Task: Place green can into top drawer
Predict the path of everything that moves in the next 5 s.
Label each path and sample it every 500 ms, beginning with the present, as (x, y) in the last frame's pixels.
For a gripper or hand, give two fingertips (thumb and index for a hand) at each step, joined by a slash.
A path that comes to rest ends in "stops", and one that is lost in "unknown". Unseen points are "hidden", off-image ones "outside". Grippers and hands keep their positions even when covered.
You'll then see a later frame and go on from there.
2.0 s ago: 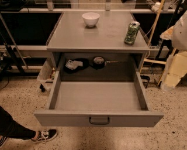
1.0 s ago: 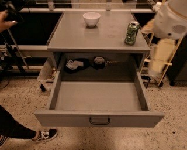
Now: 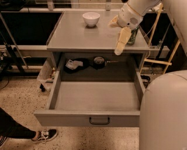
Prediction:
black handheld controller: hidden (1, 38) hidden hidden (16, 59) (27, 65) hidden (4, 52) hidden hidden hidden
robot gripper: (117, 53)/(109, 25) (122, 48)/(117, 24) (137, 33)/(137, 24) (133, 32)/(134, 23) (138, 28)/(139, 20) (143, 23)/(145, 17) (145, 23)/(147, 17) (142, 28)/(143, 22) (136, 36)/(137, 28) (129, 41)/(132, 30) (121, 42)/(129, 28)
human hand: outside (6, 43)/(1, 40) outside outside (18, 66)/(12, 58) (28, 73)/(23, 62) outside (7, 60)/(1, 53) outside outside outside

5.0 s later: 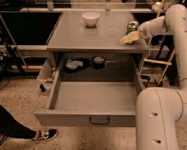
green can: (131, 33) (131, 33) (129, 33) (130, 33) (138, 32) (149, 30) (153, 29) (156, 30) (176, 19) (181, 15) (174, 21)
black handheld controller: hidden (1, 34) (5, 33) hidden hidden hidden hidden hidden hidden hidden hidden
robot gripper: (121, 42)/(129, 28) (122, 41)/(129, 29) (123, 40)/(126, 32) (124, 40)/(127, 33) (131, 40)/(134, 32) (142, 38)/(144, 31) (145, 38)/(147, 30) (149, 40)/(151, 32) (167, 30)/(169, 22) (171, 27)/(174, 18) (165, 35)/(167, 25)

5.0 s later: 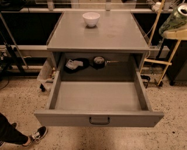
green can: (174, 21) (149, 65) (139, 83) (136, 84) (118, 84) (103, 85) (99, 85) (98, 86) (93, 89) (88, 91) (85, 93)
robot gripper: (165, 35)/(167, 25) (144, 76)/(145, 66) (136, 92)/(136, 82) (132, 93)/(133, 83) (116, 93)/(116, 83) (101, 93)/(101, 82) (99, 93)/(98, 82) (100, 94)/(99, 81) (102, 97)/(100, 78) (103, 99)/(101, 75) (104, 100)/(102, 74)

